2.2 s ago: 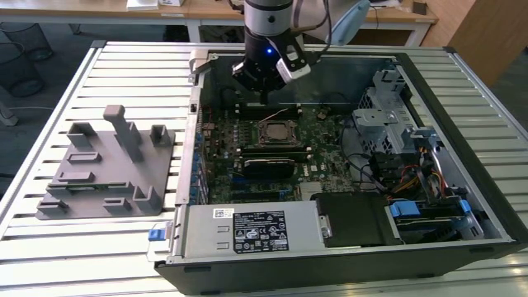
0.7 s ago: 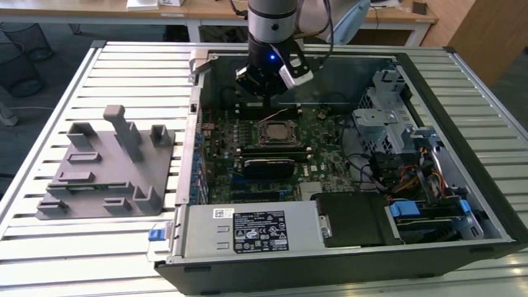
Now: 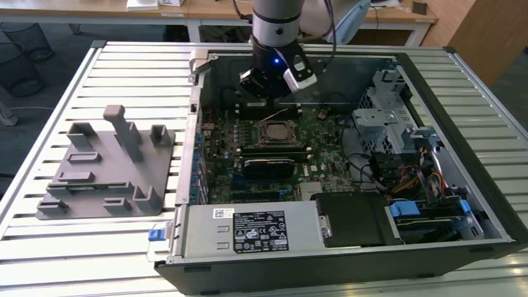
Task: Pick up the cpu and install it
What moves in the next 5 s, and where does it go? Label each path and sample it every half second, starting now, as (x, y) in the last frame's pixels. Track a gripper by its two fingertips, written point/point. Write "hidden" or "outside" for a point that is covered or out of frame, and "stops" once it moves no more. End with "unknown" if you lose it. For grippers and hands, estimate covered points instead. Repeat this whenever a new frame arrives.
gripper: (268, 112)/(268, 112) (269, 113)/(269, 113) (270, 113)/(270, 113) (272, 114)/(271, 114) (272, 115)/(272, 115) (275, 116)/(274, 116) (275, 116)/(275, 116) stops

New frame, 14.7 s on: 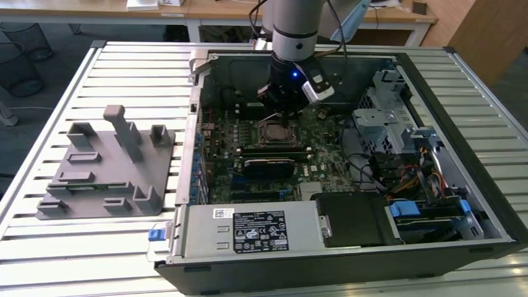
gripper: (283, 126)/(282, 127) (283, 128)/(282, 128) (282, 126)/(282, 126) (278, 125)/(278, 125) (276, 123)/(275, 123) (275, 119)/(275, 119) (275, 116)/(275, 116) stops

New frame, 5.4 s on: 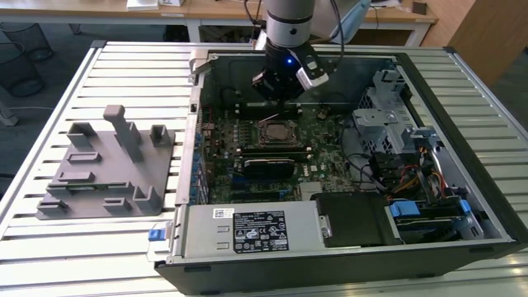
gripper: (278, 115)/(278, 115) (279, 116)/(278, 116) (279, 119)/(279, 119) (280, 120)/(279, 120) (280, 121)/(280, 121) (280, 122)/(280, 122) stops

